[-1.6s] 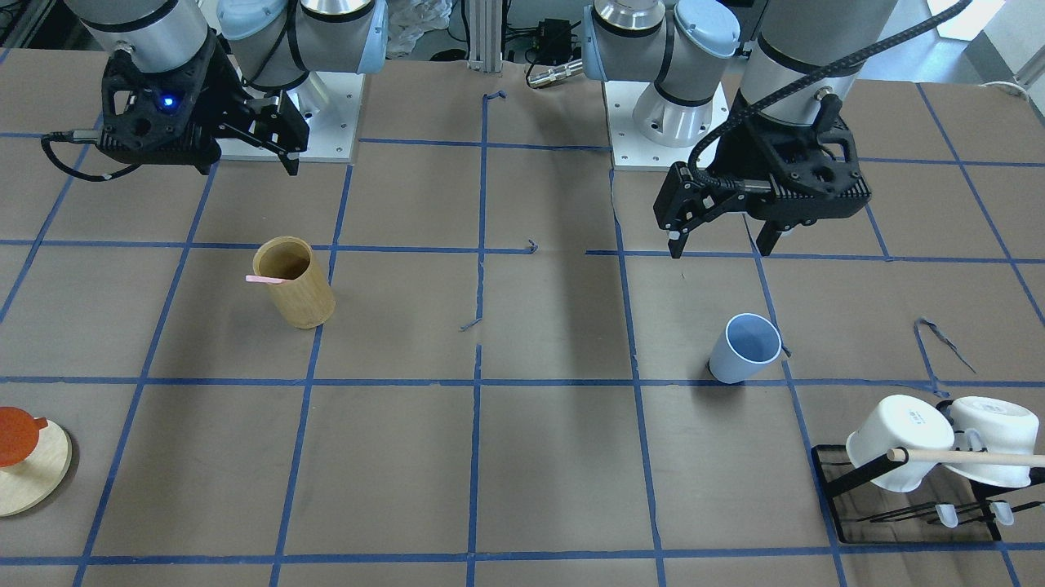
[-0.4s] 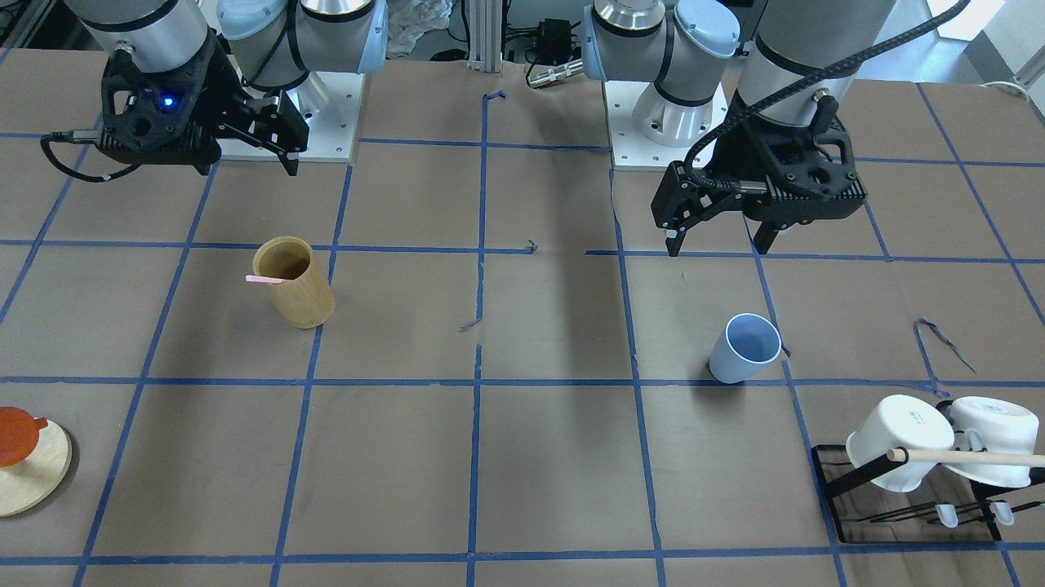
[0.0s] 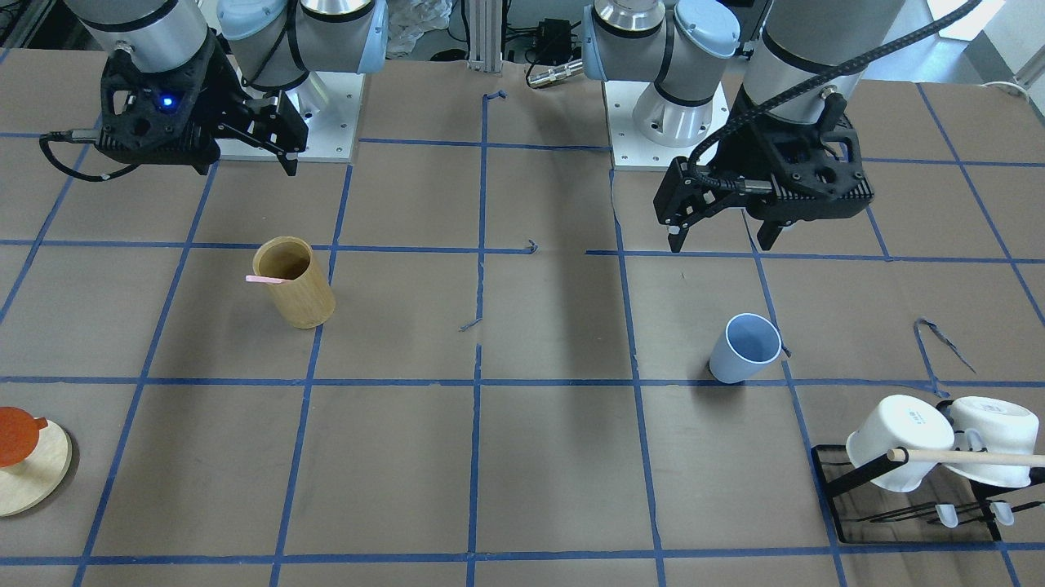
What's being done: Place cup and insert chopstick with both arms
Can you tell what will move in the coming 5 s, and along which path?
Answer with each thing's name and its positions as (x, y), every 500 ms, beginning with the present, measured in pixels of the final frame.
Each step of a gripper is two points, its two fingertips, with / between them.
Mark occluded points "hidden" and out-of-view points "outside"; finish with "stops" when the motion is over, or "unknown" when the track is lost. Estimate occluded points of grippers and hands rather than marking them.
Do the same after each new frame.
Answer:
light blue cup: (745, 347) (745, 347) (745, 347) (745, 347) (745, 347) (742, 345) (739, 342) (697, 340) (626, 339) (561, 345) (516, 379)
robot's left gripper: (756, 245)/(675, 248) (755, 244)/(675, 247) (787, 252)/(706, 249) (843, 307)/(774, 300) (826, 329)/(764, 324) (809, 338)/(759, 334) (780, 339)/(749, 337) (757, 334)/(753, 334) (689, 317)/(685, 317) (583, 338)/(580, 338) (518, 386)/(514, 386)
robot's right gripper: (290, 170)/(210, 169) (289, 170)/(208, 168) (284, 190)/(203, 189) (290, 258)/(213, 257) (294, 281)/(220, 280) (284, 285)/(215, 281) (271, 288)/(214, 283) (274, 289)/(235, 287) (270, 289)/(242, 288) (262, 289)/(251, 288) (254, 283)/(247, 283)

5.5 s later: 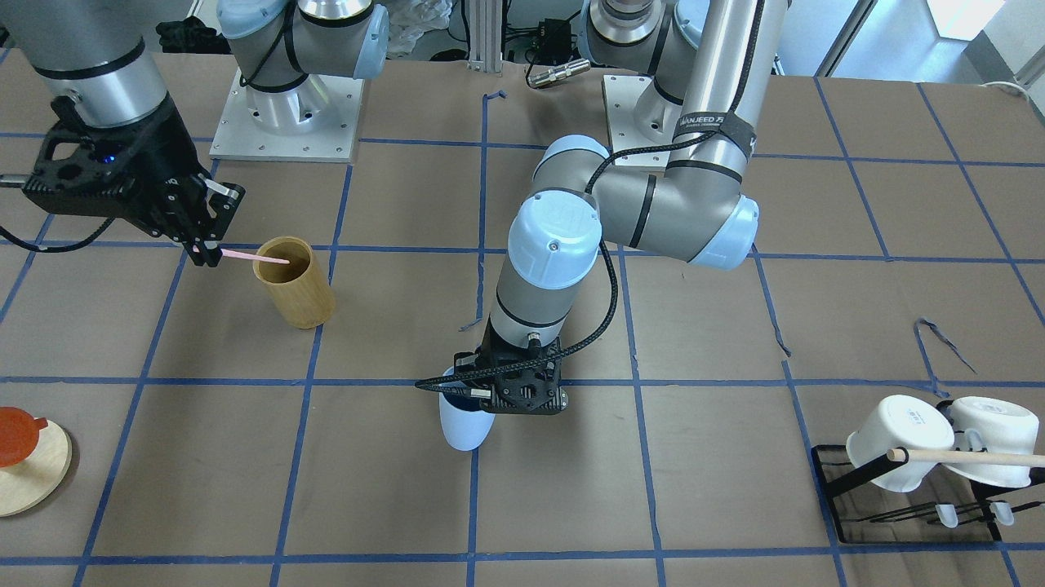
light blue cup: (467, 416) (468, 421) (476, 428) (485, 435) stops
pink chopstick: (253, 256) (217, 249) (226, 255) (245, 264) (293, 286) (372, 322) (450, 357) (484, 381) (484, 399) (474, 434) (468, 457)
robot's left gripper: (498, 402)/(494, 401) (499, 411)/(495, 411) (521, 416)/(498, 417) (556, 411)/(495, 419) (656, 376)/(579, 377) (739, 287)/(654, 282) (729, 260)/(647, 252) stops
robot's right gripper: (215, 262)/(206, 261) (170, 248)/(161, 247) (151, 255)/(141, 255) (186, 260)/(176, 260) (267, 292)/(257, 292) (403, 320)/(393, 322) (482, 352)/(473, 354) (484, 375)/(475, 377) (484, 385)/(475, 388) (506, 381)/(449, 393) (451, 313)/(358, 321)

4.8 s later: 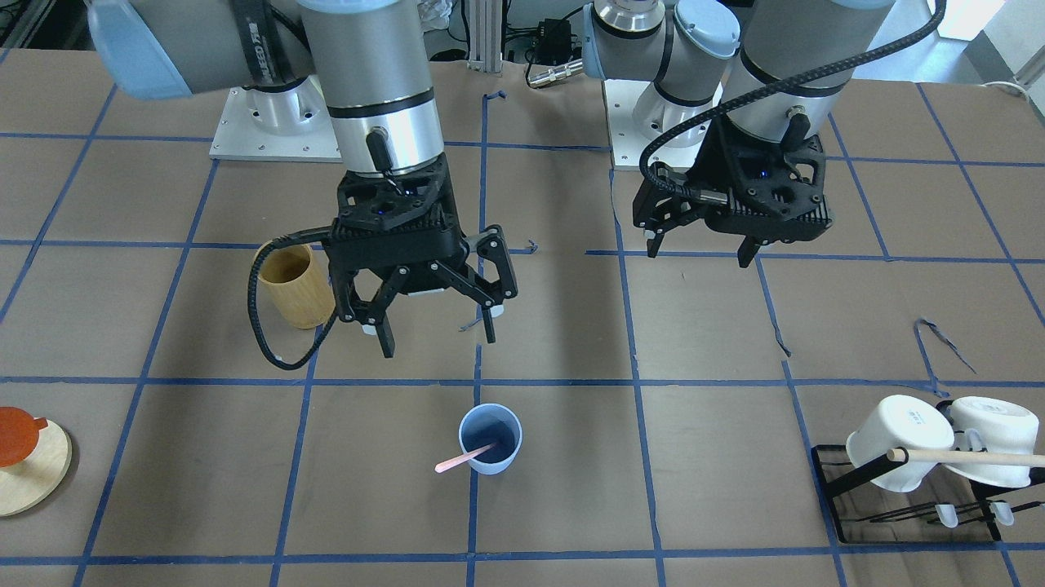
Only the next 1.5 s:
robot's right gripper: (488, 342)/(396, 355) (375, 257)/(286, 256) (304, 203)/(216, 206) (276, 189)/(192, 190)

